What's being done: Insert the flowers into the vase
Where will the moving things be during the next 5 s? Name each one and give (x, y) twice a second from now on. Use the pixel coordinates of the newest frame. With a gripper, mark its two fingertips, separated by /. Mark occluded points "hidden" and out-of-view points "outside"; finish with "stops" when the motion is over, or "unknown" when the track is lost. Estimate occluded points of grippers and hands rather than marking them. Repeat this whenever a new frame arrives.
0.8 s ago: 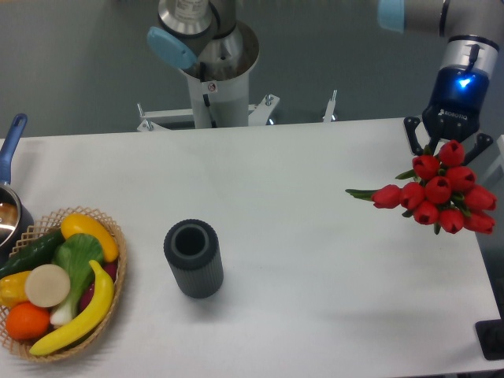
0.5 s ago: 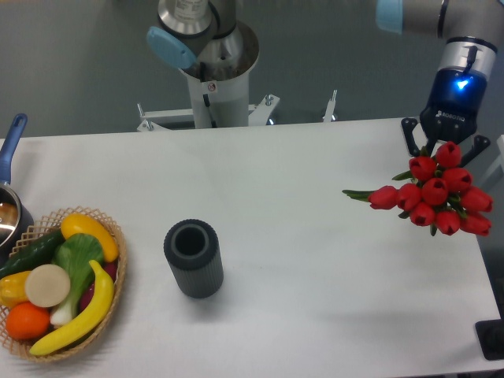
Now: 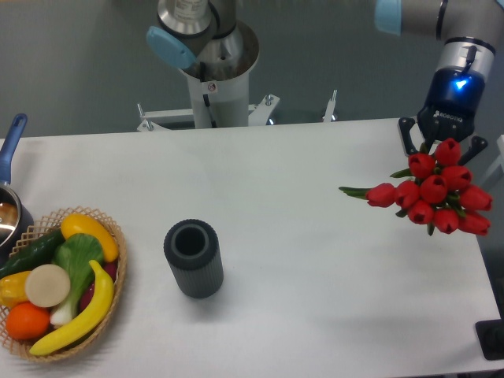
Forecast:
red tulip bouquet: (433, 191) (375, 210) (295, 193) (237, 170) (181, 146) (168, 158) (168, 179) (171, 200) (175, 216) (176, 224) (175, 231)
gripper: (429, 190)/(413, 185) (385, 213)/(369, 206) (308, 221)/(294, 211) (246, 190)/(233, 178) (197, 183)/(186, 170) (183, 189)/(173, 176) (183, 210)/(174, 197) (187, 224)/(178, 211) (189, 236)/(180, 223) (189, 240)/(180, 228) (190, 246)/(182, 234)

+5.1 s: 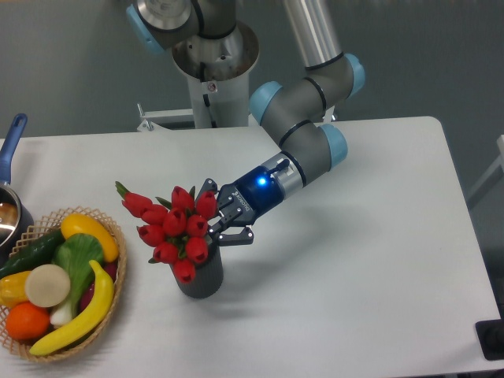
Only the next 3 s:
red tulip bouquet: (175, 232) (167, 235) (169, 233) (167, 227) (165, 223) stops
gripper: (190, 246)/(182, 234) (194, 250)/(181, 232) (206, 255)/(181, 220) (221, 243)/(191, 207) (235, 229)/(203, 196) (357, 201)/(312, 181) (456, 154)/(404, 146)

